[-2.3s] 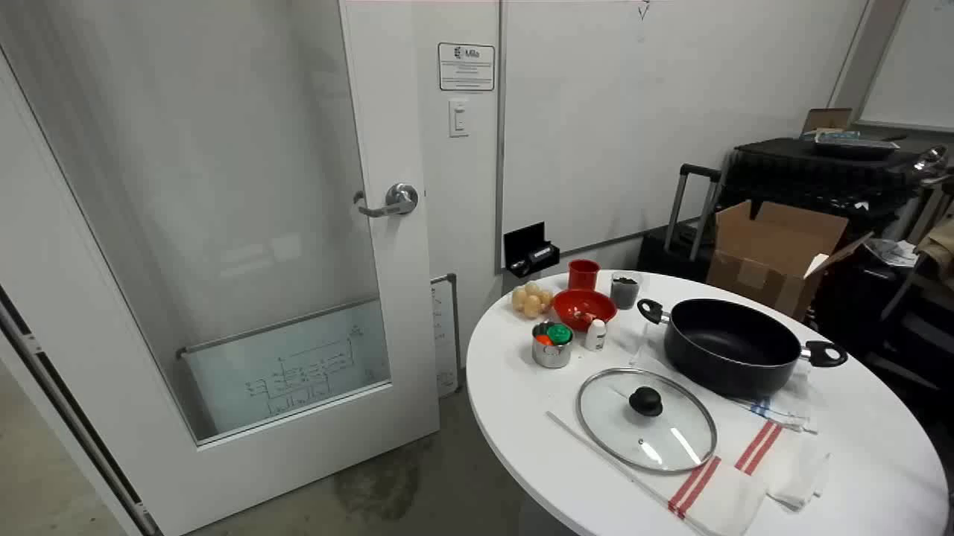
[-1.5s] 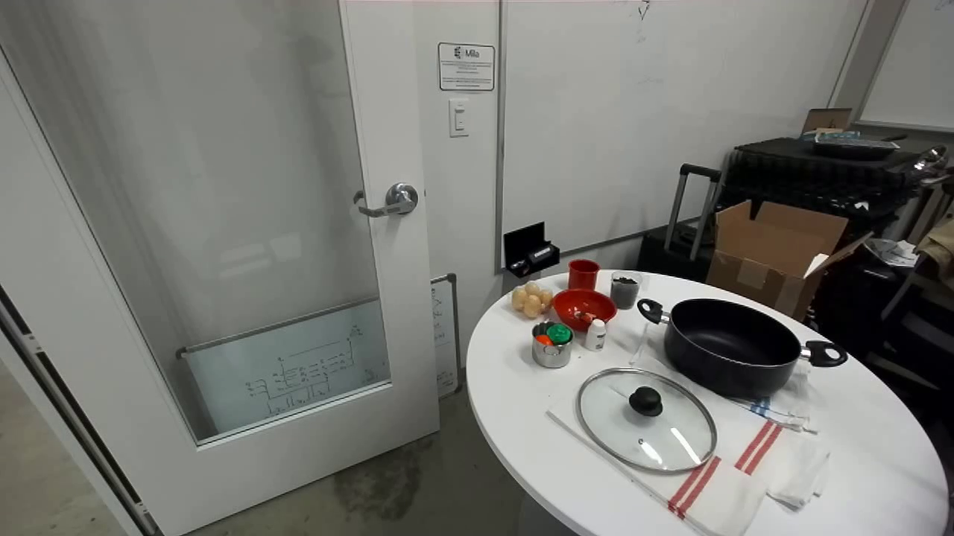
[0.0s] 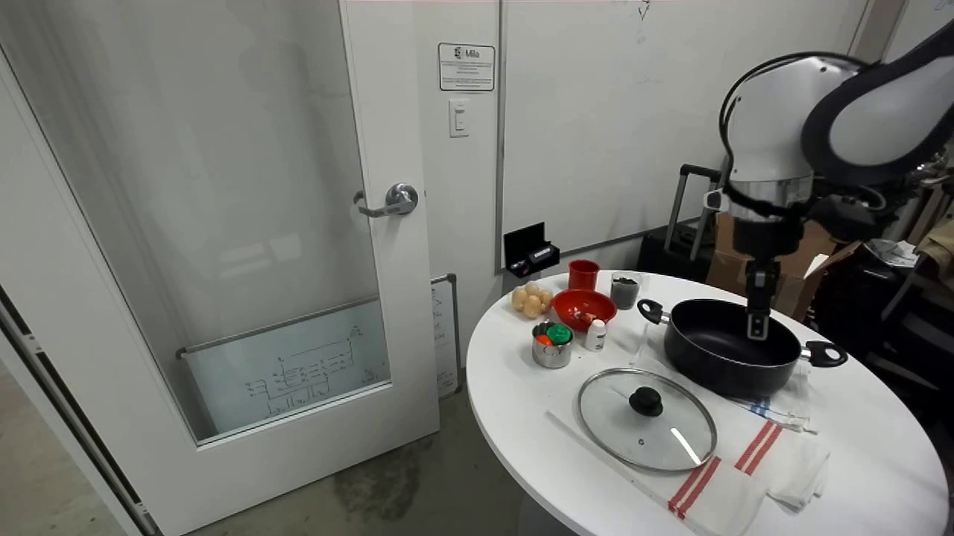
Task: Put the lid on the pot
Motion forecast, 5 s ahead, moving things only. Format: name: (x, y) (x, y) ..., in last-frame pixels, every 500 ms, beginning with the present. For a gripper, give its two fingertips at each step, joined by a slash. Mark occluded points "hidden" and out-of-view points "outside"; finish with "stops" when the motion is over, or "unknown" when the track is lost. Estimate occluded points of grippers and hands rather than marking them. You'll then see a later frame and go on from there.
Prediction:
glass lid with black knob: (647, 420) (647, 420) (647, 420) (647, 420) (647, 419) (647, 418) (644, 416) (637, 402) (639, 375) (661, 338) (698, 317)
gripper: (761, 309)/(758, 334) (709, 350)/(702, 376) (672, 369)/(664, 396) (661, 384)/(652, 411) (652, 389)/(644, 414) (644, 393)/(639, 407) (643, 392)/(638, 406) (631, 378)/(627, 392) (636, 352)/(631, 365) (656, 314)/(651, 326) (697, 292)/(690, 302)

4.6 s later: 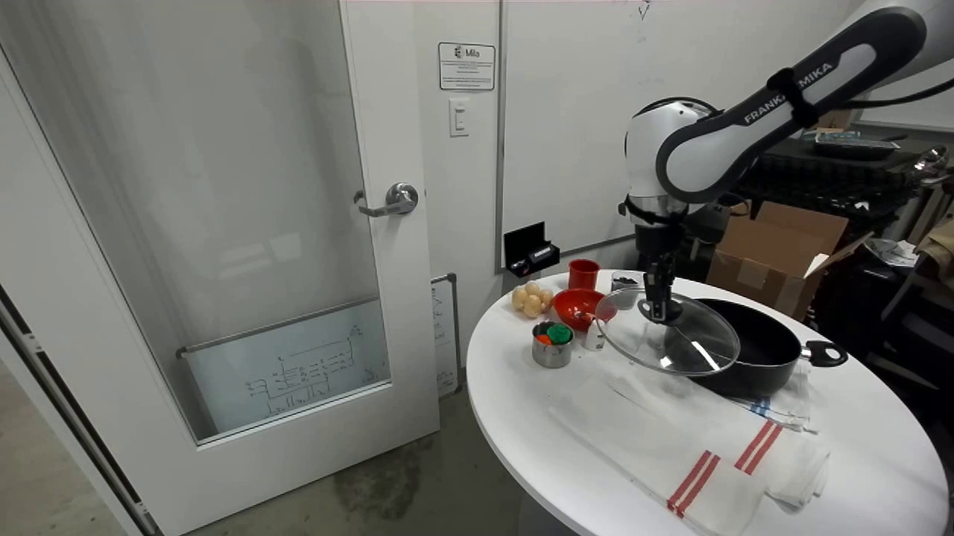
glass lid with black knob: (666, 331) (705, 314) (724, 309) (736, 311) (743, 316) (744, 324) (743, 326) stops
gripper: (664, 308)/(659, 319) (704, 291)/(697, 300) (725, 288)/(716, 296) (739, 289)/(727, 294) (745, 297)/(733, 303) (747, 306)/(735, 311) (745, 308)/(733, 314) stops

